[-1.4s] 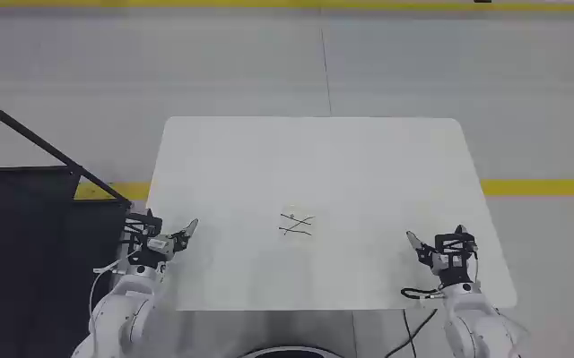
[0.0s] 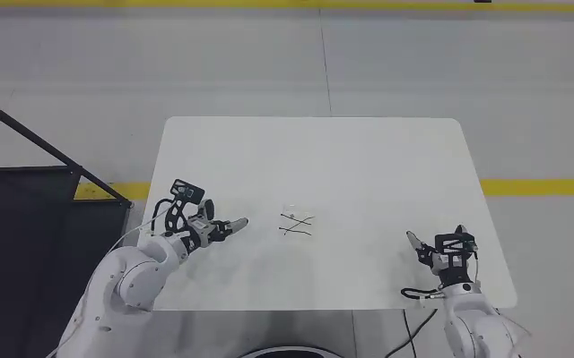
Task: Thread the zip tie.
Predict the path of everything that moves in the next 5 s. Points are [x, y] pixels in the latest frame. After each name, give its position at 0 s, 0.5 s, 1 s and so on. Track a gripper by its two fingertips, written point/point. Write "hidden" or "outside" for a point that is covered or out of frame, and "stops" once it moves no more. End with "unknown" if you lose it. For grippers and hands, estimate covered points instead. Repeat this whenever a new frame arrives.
robot's left gripper: [209, 205]/[249, 222] [225, 210]/[258, 220] [242, 214]/[272, 218] [246, 212]/[276, 214] [254, 211]/[283, 206] [265, 210]/[286, 205] [275, 208]/[288, 206] [277, 210]/[288, 208] [280, 210]/[287, 209] [283, 209]/[283, 209] [276, 206]/[277, 206]

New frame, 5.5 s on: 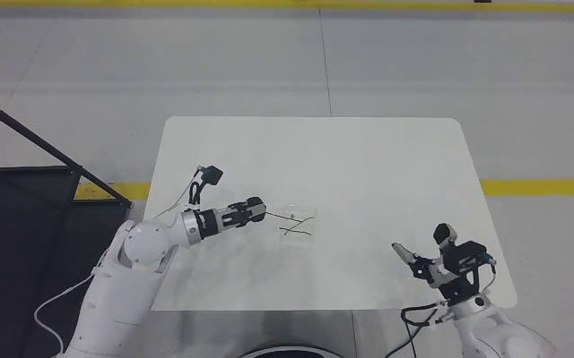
black zip tie: [283, 217] [275, 214] [286, 221] [297, 227] [308, 233] [315, 237] [318, 239] stops
robot's left gripper: [266, 206]/[267, 206] [259, 204]/[260, 204] [270, 210]/[270, 210] [273, 212]/[273, 212] [295, 222]/[295, 222] [300, 224]/[300, 224] [304, 226]/[304, 226] stops
robot's right gripper: [390, 247]/[441, 225] [388, 247]/[439, 225] [335, 266]/[364, 232] [327, 267]/[351, 236] [341, 257]/[337, 235] [324, 251]/[325, 239] [320, 249]/[321, 242] stops

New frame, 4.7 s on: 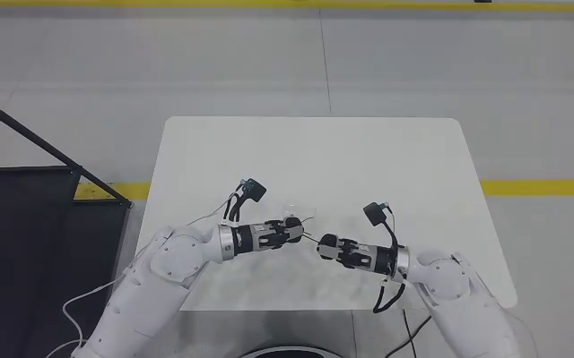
black zip tie: [318, 242] [318, 242] [318, 243] [323, 235] [329, 223] [328, 220] [326, 217] [326, 217] [326, 216] [326, 217] [327, 224]
robot's left gripper: [305, 228]/[305, 228] [305, 229]/[305, 229] [305, 228]/[305, 229] [288, 215]/[304, 223] [286, 211]/[300, 217] [293, 208]/[306, 214] [315, 211]/[329, 217] [319, 209]/[327, 212] [323, 209]/[323, 210] [318, 206]/[318, 207] [318, 212]/[318, 212]
robot's right gripper: [317, 250]/[319, 244] [318, 248]/[318, 245] [318, 247]/[318, 246] [322, 240]/[322, 239] [330, 228]/[330, 228] [326, 224]/[326, 224] [324, 220]/[324, 220] [324, 219]/[324, 219] [324, 218]/[324, 218] [332, 216]/[330, 222] [334, 220]/[331, 222]

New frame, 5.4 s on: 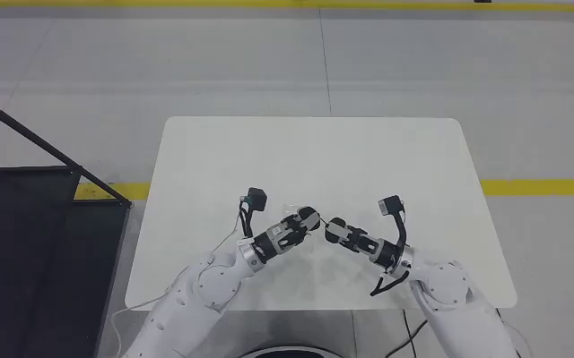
black zip tie: [326, 223] [326, 223] [326, 223] [325, 223] [326, 222] [326, 221] [326, 221] [324, 221] [323, 220] [274, 206] [250, 208]
robot's left gripper: [319, 213]/[319, 213] [320, 213]/[320, 213] [319, 211]/[321, 212] [317, 210]/[324, 215] [319, 210]/[324, 213] [319, 209]/[324, 214] [320, 210]/[323, 213] [321, 211]/[322, 211] [316, 207]/[316, 207] [271, 193]/[271, 193] [246, 198]/[246, 199]
robot's right gripper: [328, 226]/[327, 226] [326, 225]/[326, 225] [326, 224]/[326, 224] [325, 225]/[325, 225] [325, 223]/[325, 224] [326, 222]/[326, 222] [325, 223]/[325, 223] [325, 223]/[325, 223] [328, 224]/[327, 224] [316, 240]/[331, 229] [311, 249]/[336, 230]

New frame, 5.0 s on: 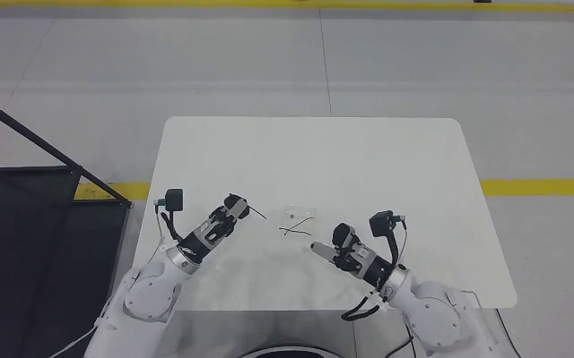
black zip tie: [250, 208] [235, 193] [222, 191] stops
robot's left gripper: [246, 198]/[246, 199] [230, 186]/[230, 186] [217, 183]/[217, 183] stops
robot's right gripper: [311, 249]/[336, 230] [272, 258]/[319, 224] [258, 245]/[304, 211] [263, 244]/[307, 211] [267, 236]/[300, 212] [268, 236]/[297, 216] [273, 233]/[291, 220] [273, 232]/[290, 220] [274, 229]/[289, 219] [278, 226]/[286, 220] [282, 222]/[283, 221]

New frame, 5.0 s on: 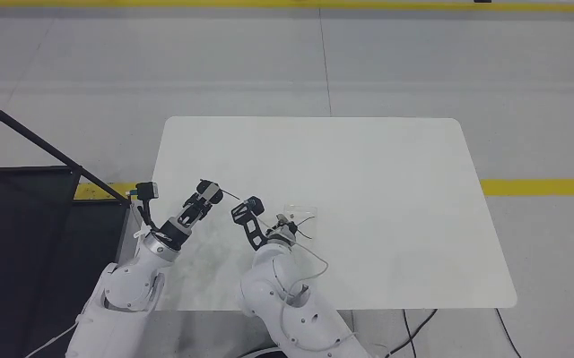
robot's right gripper: [282, 222]/[283, 221] [283, 217]/[285, 216] [282, 213]/[285, 211] [292, 217]/[296, 214] [289, 224]/[298, 216] [287, 224]/[294, 217] [289, 224]/[296, 218] [293, 219]/[294, 219] [291, 214]/[291, 214] [280, 219]/[280, 219] [279, 220]/[280, 219]

